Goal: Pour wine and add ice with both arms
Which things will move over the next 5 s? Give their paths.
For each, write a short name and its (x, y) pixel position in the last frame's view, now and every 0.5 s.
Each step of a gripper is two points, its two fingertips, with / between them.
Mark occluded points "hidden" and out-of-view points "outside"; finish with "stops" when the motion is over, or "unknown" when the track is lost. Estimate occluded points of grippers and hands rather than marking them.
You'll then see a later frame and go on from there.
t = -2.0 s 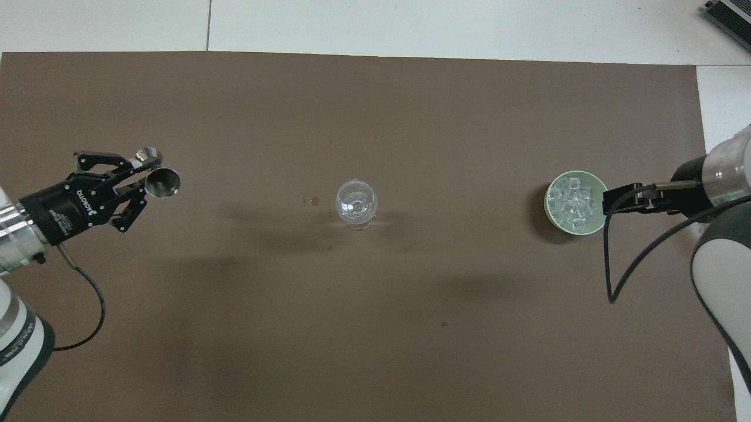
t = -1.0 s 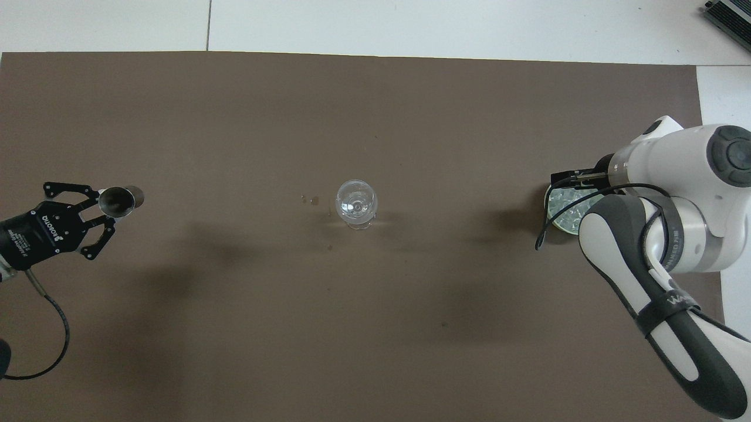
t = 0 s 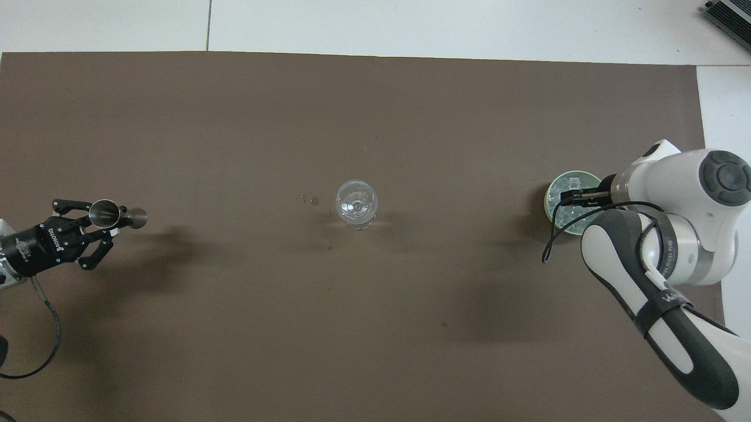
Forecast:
steel jigger: (116, 216) (124, 211) (124, 213) (129, 215) stops
clear ice cube: hidden hidden hidden hidden hidden hidden (593, 197) (570, 189) (513, 193) (440, 181) (382, 187)
robot's left gripper: (126, 209)/(131, 219) (135, 207)/(139, 217) (135, 209)/(138, 219) (139, 212)/(142, 221) (142, 212)/(145, 221) (142, 211)/(145, 220) (142, 211)/(145, 220) (142, 208)/(145, 222) (130, 197)/(140, 236) (123, 197)/(131, 237) (111, 199)/(117, 241)
robot's right gripper: (600, 198)/(567, 199) (596, 199)/(568, 199) (593, 198)/(570, 198) (589, 195)/(571, 196) (585, 195)/(574, 196) (587, 196)/(576, 196) (603, 189)/(591, 188) (578, 183)/(564, 181) (522, 187)/(508, 184) (453, 176)/(440, 171) (396, 175)/(384, 169)

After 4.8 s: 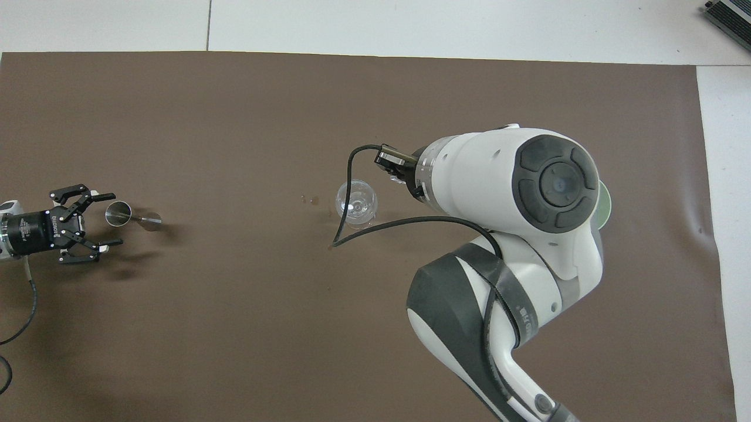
clear ice cube: (397, 179) (357, 199) (350, 205) (347, 207) (351, 206) stops
robot's left gripper: (116, 198)/(123, 239) (100, 195)/(103, 238) (81, 180)/(82, 226) (58, 165)/(56, 215) (41, 155)/(32, 208) (47, 154)/(26, 207) (58, 165)/(13, 207) (69, 185)/(9, 207) (69, 183)/(7, 192) (74, 183)/(12, 191) (84, 186)/(22, 192)
robot's right gripper: (409, 174)/(396, 168) (372, 189)/(360, 183) (364, 192)/(351, 187) (372, 198)/(340, 186) (389, 193)/(341, 176) (465, 176)/(414, 155) (557, 166)/(501, 146) (626, 169)/(566, 152) (675, 180)/(611, 163) (735, 195)/(667, 181) outside/(685, 191)

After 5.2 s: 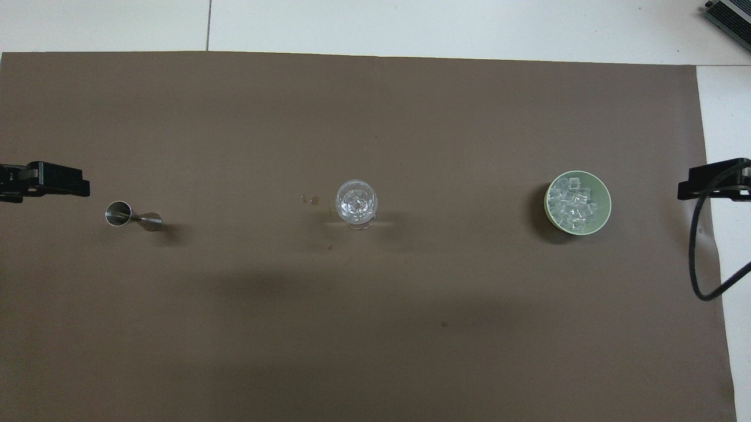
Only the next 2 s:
robot's left gripper: (84, 189)/(22, 195) (92, 197)/(30, 202) (96, 198)/(35, 203) (94, 199)/(31, 200) (92, 200)/(29, 199)
robot's right gripper: outside/(685, 191) outside/(681, 204) stops

